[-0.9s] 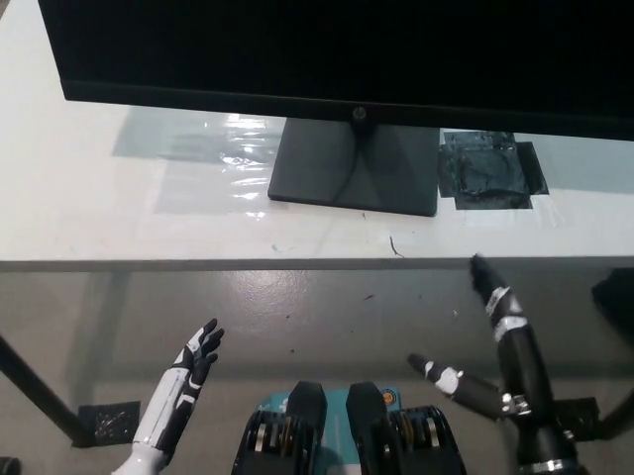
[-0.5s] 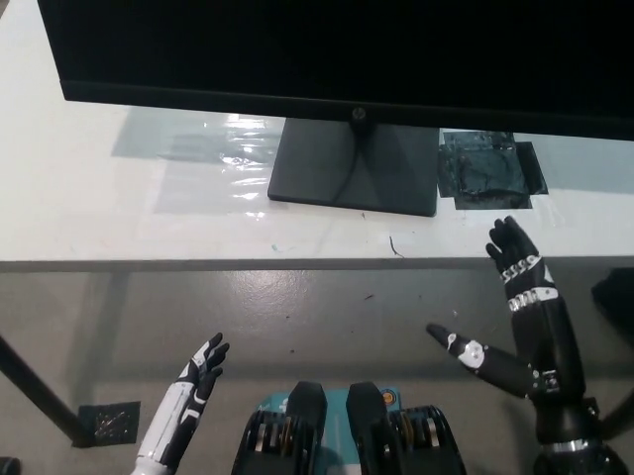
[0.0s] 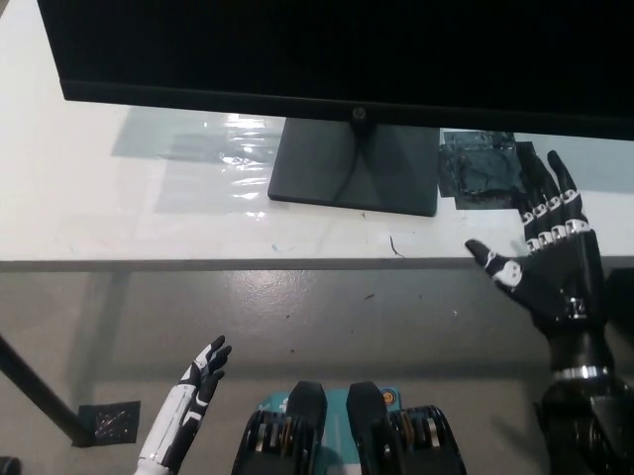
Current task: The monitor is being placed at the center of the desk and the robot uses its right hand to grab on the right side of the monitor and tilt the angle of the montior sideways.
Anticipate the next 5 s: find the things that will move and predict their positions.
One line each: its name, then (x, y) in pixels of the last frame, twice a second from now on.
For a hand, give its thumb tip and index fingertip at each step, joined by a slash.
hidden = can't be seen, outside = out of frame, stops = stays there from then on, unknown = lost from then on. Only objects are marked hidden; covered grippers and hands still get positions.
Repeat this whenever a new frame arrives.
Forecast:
left robot hand: (222, 372)/(223, 336) (223, 373)/(224, 337) (224, 373)/(227, 338) (222, 369)/(226, 334) (222, 362)/(226, 329) stops
right robot hand: (469, 243)/(552, 152) (508, 198)/(565, 151) (527, 169)/(544, 152) (532, 131)/(531, 124) (519, 130)/(516, 126) (497, 156)/(494, 150) (513, 125)/(512, 133) (514, 120)/(510, 130) (509, 125)/(502, 133) (508, 123)/(504, 129) (509, 116)/(506, 123)

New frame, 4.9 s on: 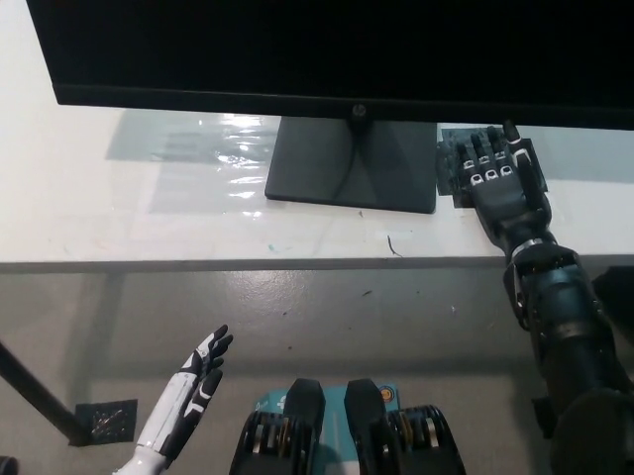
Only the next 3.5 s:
right robot hand: (508, 122)/(505, 127) (512, 93)/(511, 107) (506, 67)/(503, 90) (501, 45)/(495, 76) (500, 39)/(494, 72) (522, 82)/(515, 109) (567, 224)/(589, 196) (569, 321)/(629, 245)

